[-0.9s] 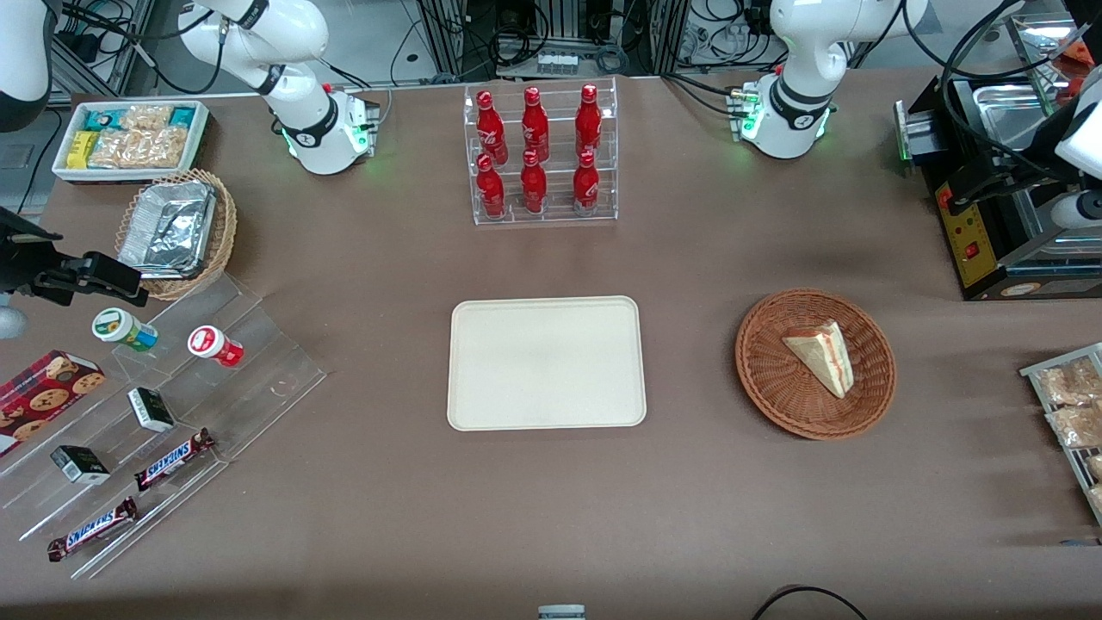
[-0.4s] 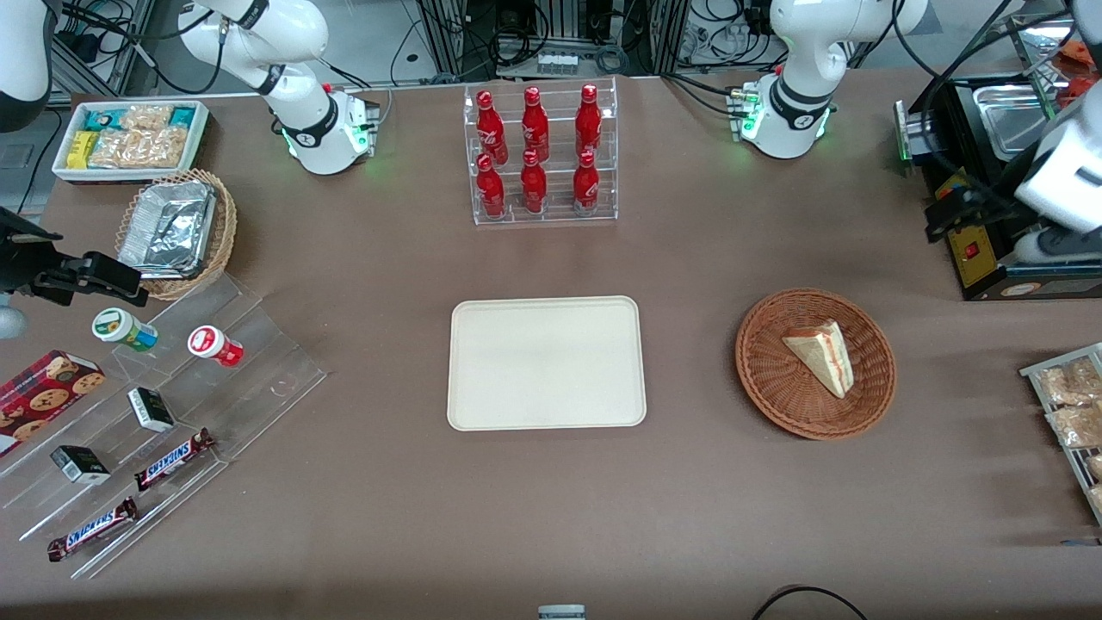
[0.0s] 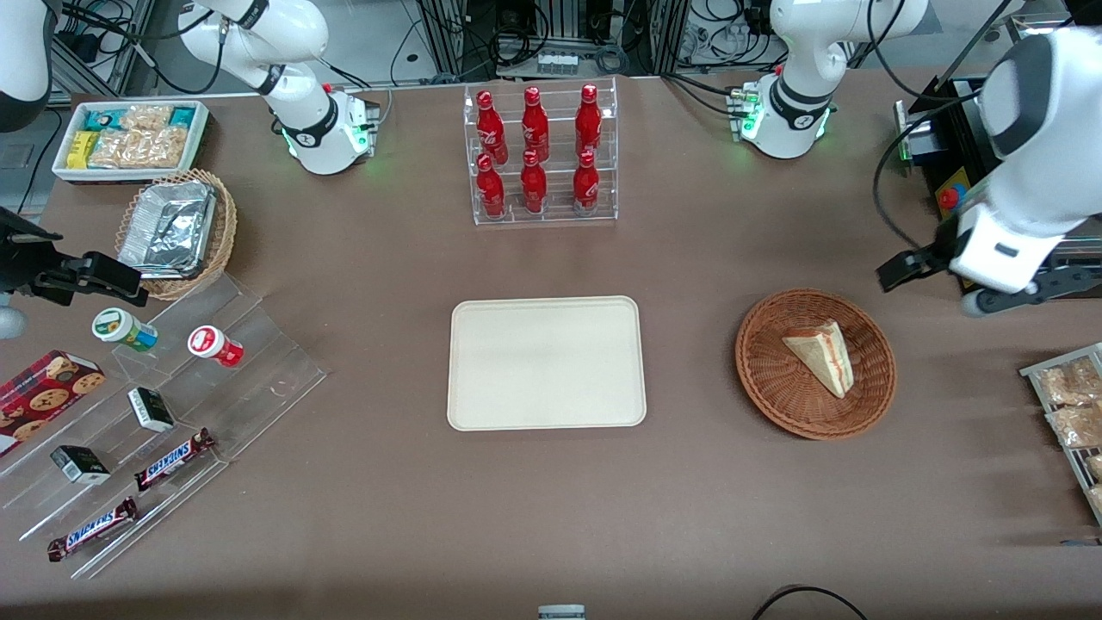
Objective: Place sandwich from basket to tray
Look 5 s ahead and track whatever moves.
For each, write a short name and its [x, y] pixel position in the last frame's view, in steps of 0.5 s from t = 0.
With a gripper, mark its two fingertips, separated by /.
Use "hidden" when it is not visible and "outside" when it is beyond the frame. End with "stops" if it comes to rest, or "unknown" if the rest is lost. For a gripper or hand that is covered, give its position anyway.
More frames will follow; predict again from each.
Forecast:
wrapped triangular sandwich: [823, 355] [823, 355] [823, 355] [823, 355] [823, 355] [805, 354] [735, 347] [645, 349] [597, 363] [582, 370] [582, 370]
gripper: [889, 285]/[949, 267] [842, 318]/[888, 293] [819, 336]/[858, 311] [816, 349]/[848, 324] [824, 347]/[833, 338] [833, 338]/[839, 334] [732, 319]/[740, 317] [645, 318]/[653, 318] [598, 342]/[605, 342] [585, 353]/[592, 353] [571, 353]/[606, 353]

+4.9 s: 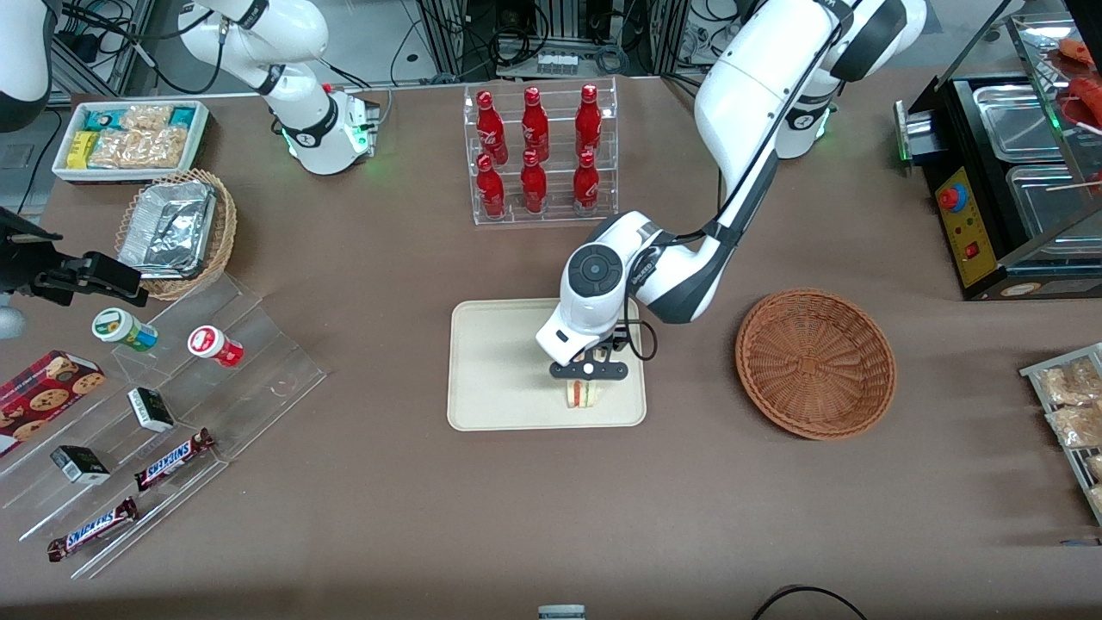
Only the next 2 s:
gripper: [573, 353]/[604, 353] [579, 368]/[628, 365] [653, 395]/[707, 389] [763, 385]/[823, 379] [851, 313]/[919, 306]

